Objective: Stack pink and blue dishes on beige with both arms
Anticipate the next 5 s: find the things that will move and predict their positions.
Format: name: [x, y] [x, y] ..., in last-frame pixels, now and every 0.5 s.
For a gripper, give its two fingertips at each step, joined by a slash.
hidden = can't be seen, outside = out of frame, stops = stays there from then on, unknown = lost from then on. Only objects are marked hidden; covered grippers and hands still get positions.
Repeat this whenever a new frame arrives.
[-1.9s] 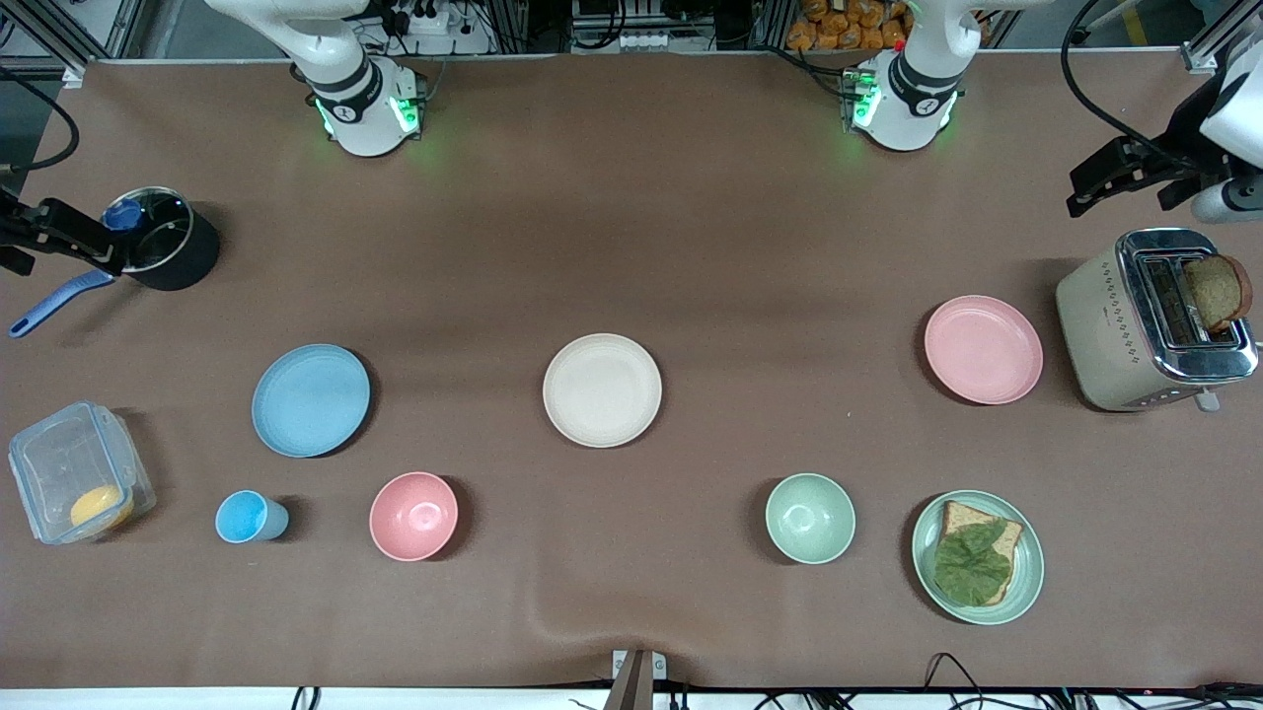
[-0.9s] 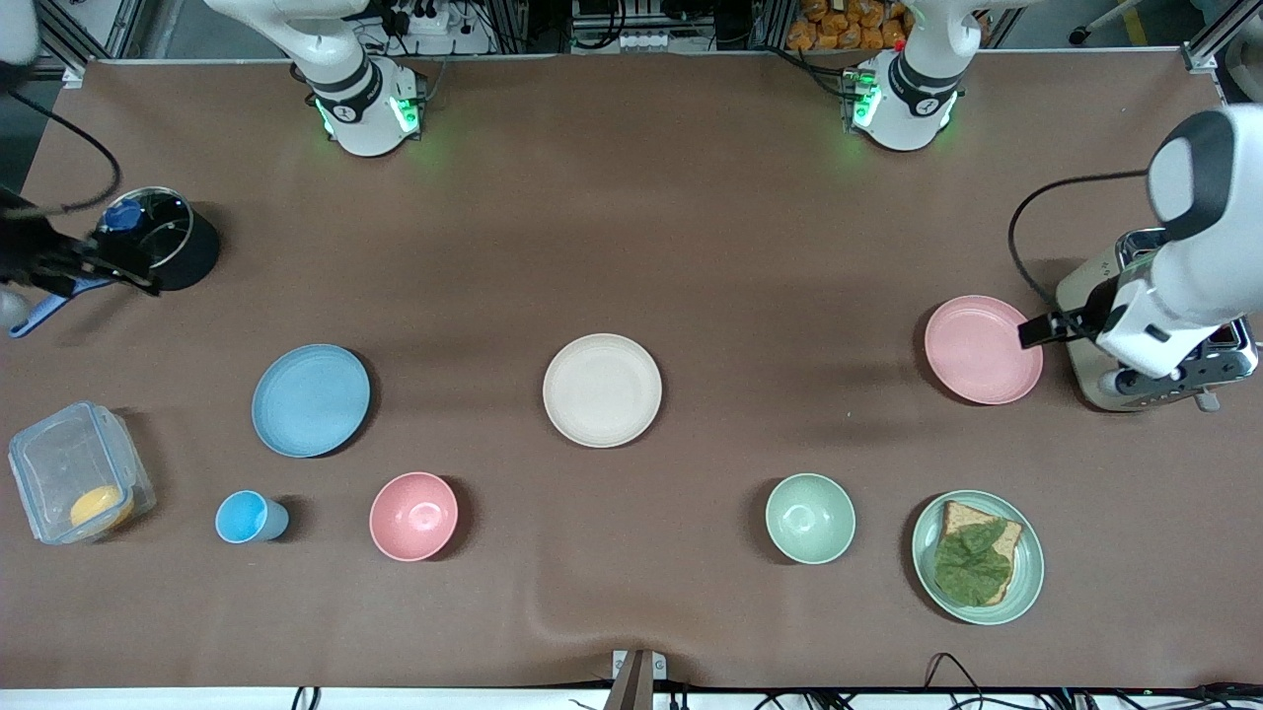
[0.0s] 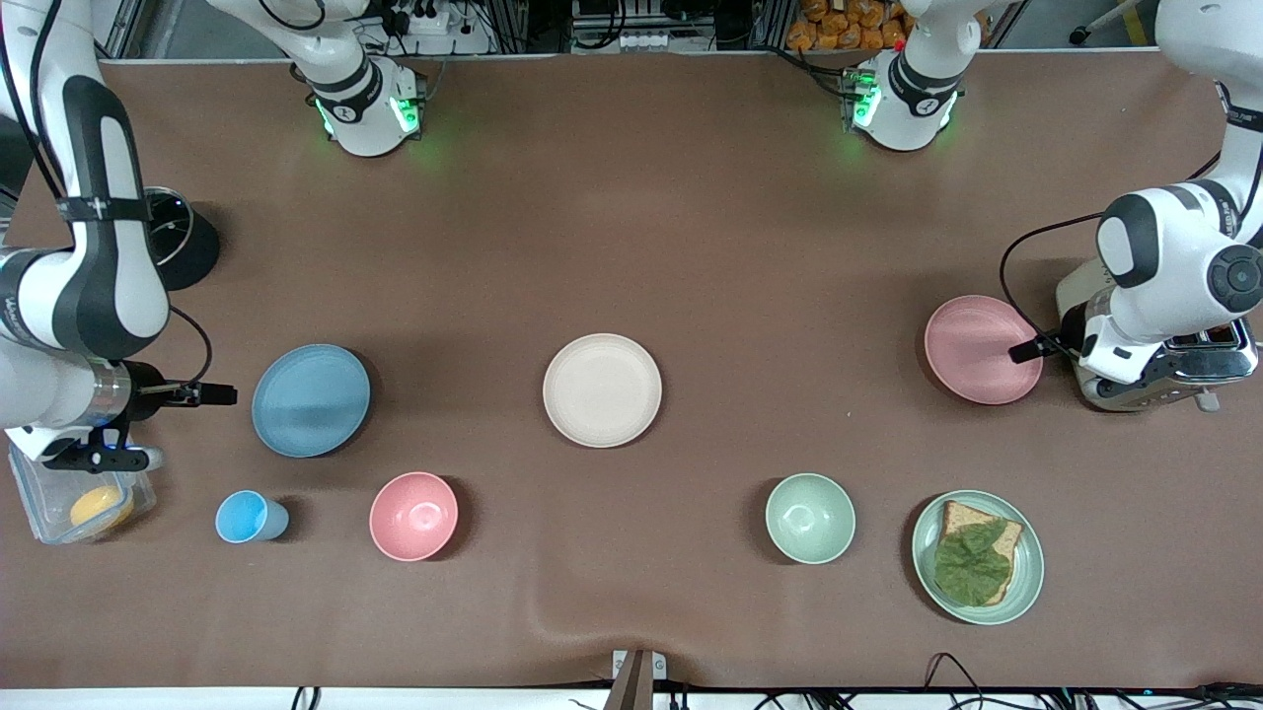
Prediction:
pink plate: [983, 349] [983, 349] [983, 349] [983, 349] [985, 353] [984, 370] [977, 389] [931, 383] [781, 372] [702, 375] [632, 380]
blue plate: [310, 400] [310, 400] [310, 400] [310, 400] [311, 401] [312, 405] [310, 412] [296, 417] [290, 420] [332, 405] [377, 389]
robot's left gripper: [1013, 357]/[1061, 339] [1017, 361]/[1065, 347] [1029, 364]/[1067, 356] [1030, 366]/[1063, 360] [1029, 368]/[1056, 363] [1040, 374]/[1043, 374] [1038, 380]/[1041, 379] [1012, 366]/[1015, 365] [847, 349]/[850, 349] [696, 356]/[698, 355] [667, 373]/[669, 373]
robot's right gripper: [173, 395]/[231, 396] [180, 382]/[232, 388] [220, 383]/[266, 392] [244, 387]/[287, 396] [258, 393]/[281, 397] [265, 396]/[268, 397] [258, 404]/[262, 404] [237, 406]/[240, 406] [228, 408]/[231, 409] [262, 395]/[264, 396] [312, 383]/[314, 383]

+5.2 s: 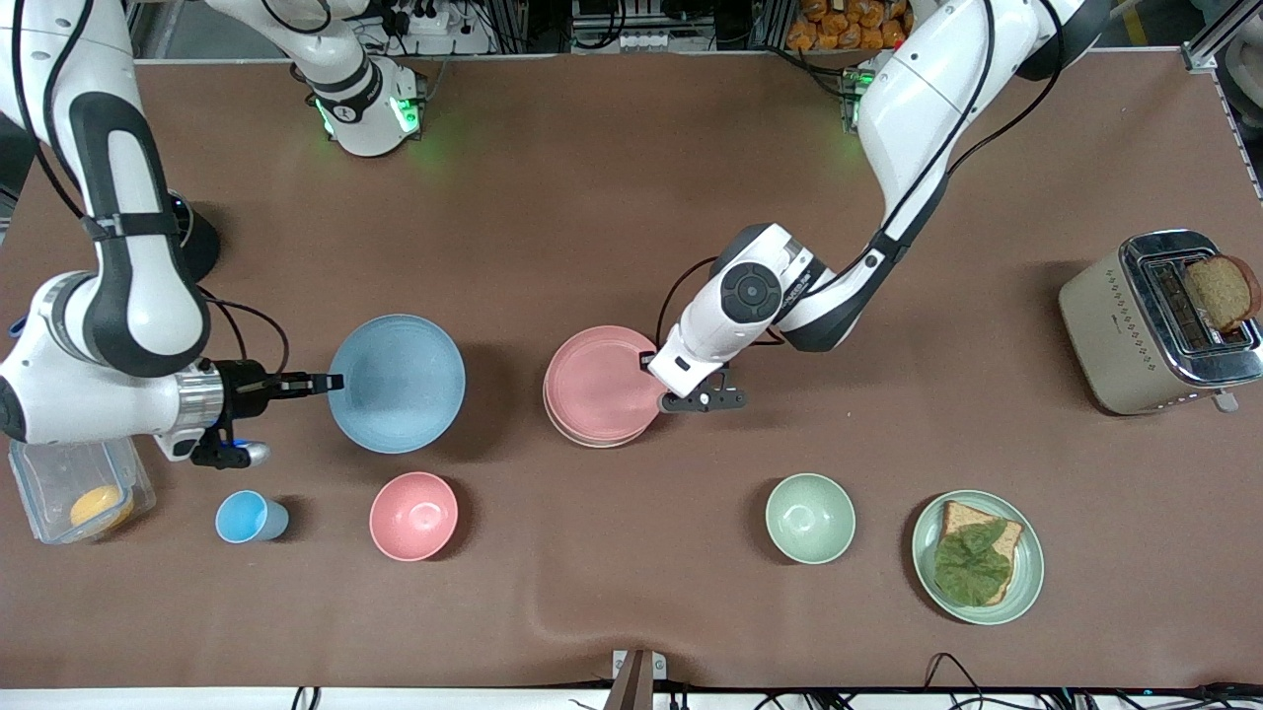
blue plate: [397, 383] [419, 383] [440, 384] [471, 385] [534, 388] [572, 385] [594, 381] stops
robot's left gripper: [663, 374]/[665, 374] [657, 369]/[660, 369] [652, 389]/[680, 388] [765, 437]/[827, 427] [969, 306]/[1048, 298] [1051, 258]/[1132, 250] [1041, 265]/[1120, 258] [1036, 279]/[1113, 271] stops
robot's right gripper: [338, 380]/[340, 380] [348, 377]/[350, 377] [359, 376]/[361, 376] [418, 382]/[420, 382] [482, 382]/[484, 382] [523, 374]/[525, 374] [538, 371]/[541, 371] [541, 369]/[551, 370] [484, 382]/[526, 389] [338, 394]/[391, 392] [197, 386]/[264, 369]

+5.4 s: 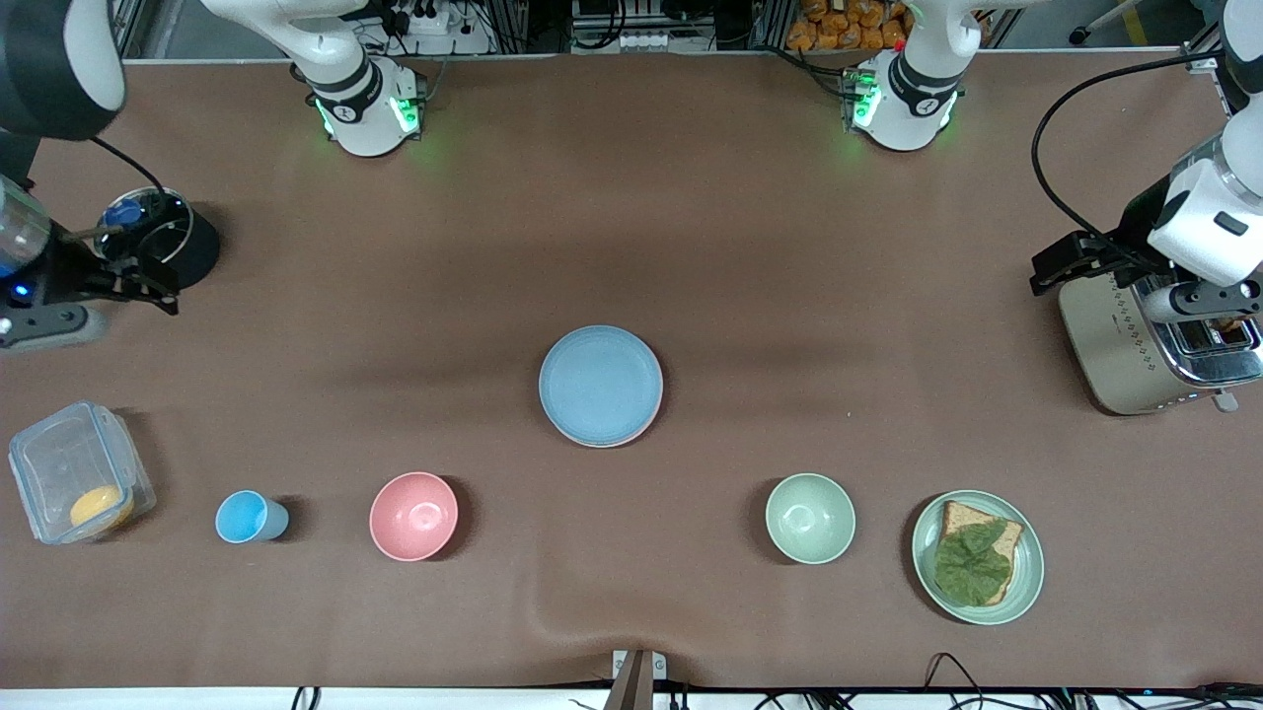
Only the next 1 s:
robot's right gripper: [88, 325]/[173, 310] [72, 300]/[157, 294] [58, 291]/[142, 286]

